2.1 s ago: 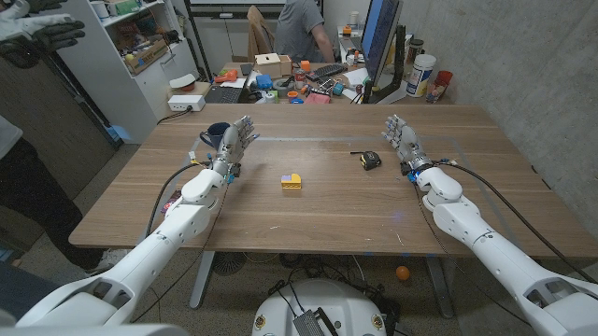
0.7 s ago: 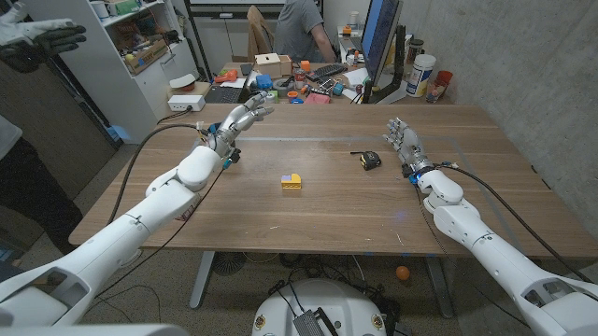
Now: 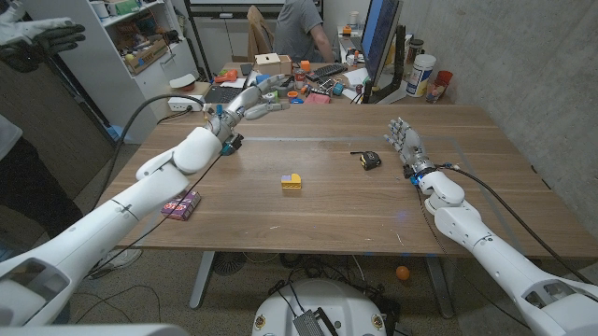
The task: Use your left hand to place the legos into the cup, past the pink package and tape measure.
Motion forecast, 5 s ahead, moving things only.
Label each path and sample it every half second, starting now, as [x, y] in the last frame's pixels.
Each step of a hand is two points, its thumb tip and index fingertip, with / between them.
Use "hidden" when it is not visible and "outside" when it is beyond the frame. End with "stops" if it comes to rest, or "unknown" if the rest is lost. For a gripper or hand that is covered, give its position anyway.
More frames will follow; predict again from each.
left robot hand: [289, 105]/[284, 76] [300, 109]/[300, 71] [310, 116]/[319, 74] [314, 125]/[330, 84] [311, 133]/[332, 94] [307, 141]/[334, 104] [306, 150]/[331, 118] [303, 157]/[328, 129] [298, 163]/[324, 138] [294, 167]/[321, 144] [297, 172]/[325, 150]

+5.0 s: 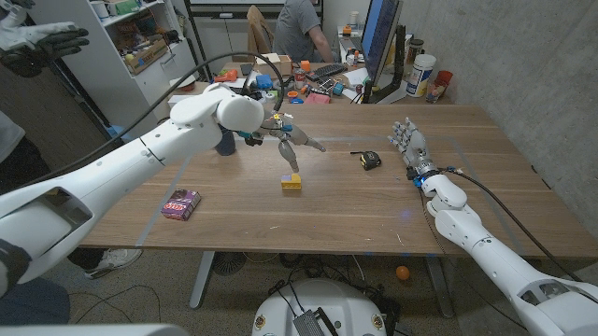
left robot hand: [297, 172]/[325, 150] [294, 178]/[323, 160] [290, 182]/[317, 166] [286, 184]/[313, 169] [285, 185]/[311, 170] [286, 187]/[309, 175] [287, 188]/[306, 181] [288, 190]/[303, 186] [286, 192]/[301, 188] [284, 190]/[299, 187] [284, 180]/[298, 176]

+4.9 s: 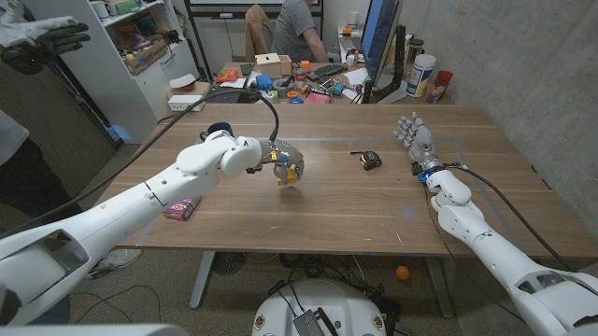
yellow and purple lego block: [287, 177] [284, 164] [280, 153] [276, 142] [269, 130] [263, 118] [254, 110] [243, 102] [232, 98] [218, 97] [212, 97]
left robot hand: [284, 183]/[299, 179] [282, 168]/[296, 164] [278, 157]/[293, 153] [274, 148]/[288, 141] [267, 137]/[280, 127] [260, 125]/[272, 114] [252, 118]/[263, 105] [243, 112]/[253, 96] [232, 108]/[242, 91] [220, 106]/[227, 89] [216, 104]/[218, 88]
right robot hand: [394, 133]/[399, 121] [393, 133]/[397, 121] [392, 131]/[397, 119] [392, 130]/[397, 118] [392, 130]/[396, 118] [392, 129]/[395, 117] [388, 129]/[392, 116] [384, 129]/[388, 115] [381, 129]/[384, 115] stops
gloved human hand: [73, 19]/[88, 26] [71, 16]/[87, 25] [70, 15]/[86, 23] [68, 14]/[84, 23] [67, 12]/[83, 21] stops

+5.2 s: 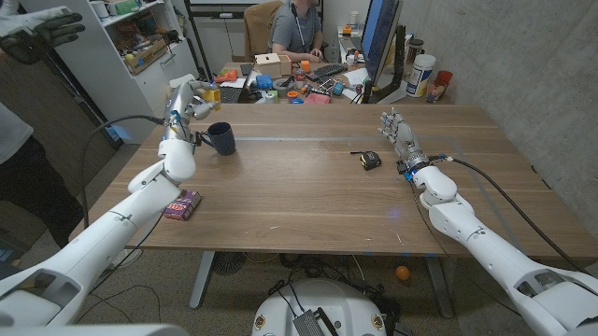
yellow and purple lego block: [212, 98] [207, 104] [204, 109] [205, 110] [209, 114] [214, 118] [219, 121] [222, 125] [222, 130] hidden hidden
left robot hand: [217, 103]/[216, 88] [212, 109]/[211, 94] [208, 114]/[209, 99] [209, 116]/[210, 101] [212, 119]/[214, 105] [217, 123]/[219, 108] [220, 124]/[222, 110] [223, 122]/[225, 111] [225, 120]/[227, 112] [227, 120]/[226, 110] [225, 114]/[223, 103]

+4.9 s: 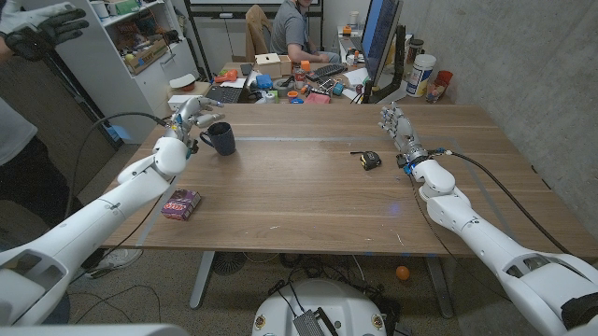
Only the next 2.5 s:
left robot hand: [225, 116]/[223, 105] [223, 106]/[220, 93] [221, 98]/[216, 84] [218, 84]/[212, 74] [216, 76]/[208, 69] [215, 72]/[208, 64]
gloved human hand: [69, 4]/[85, 12] [68, 5]/[84, 13] [66, 5]/[82, 13] [62, 4]/[78, 13] [54, 5]/[70, 13] [40, 10]/[56, 19]

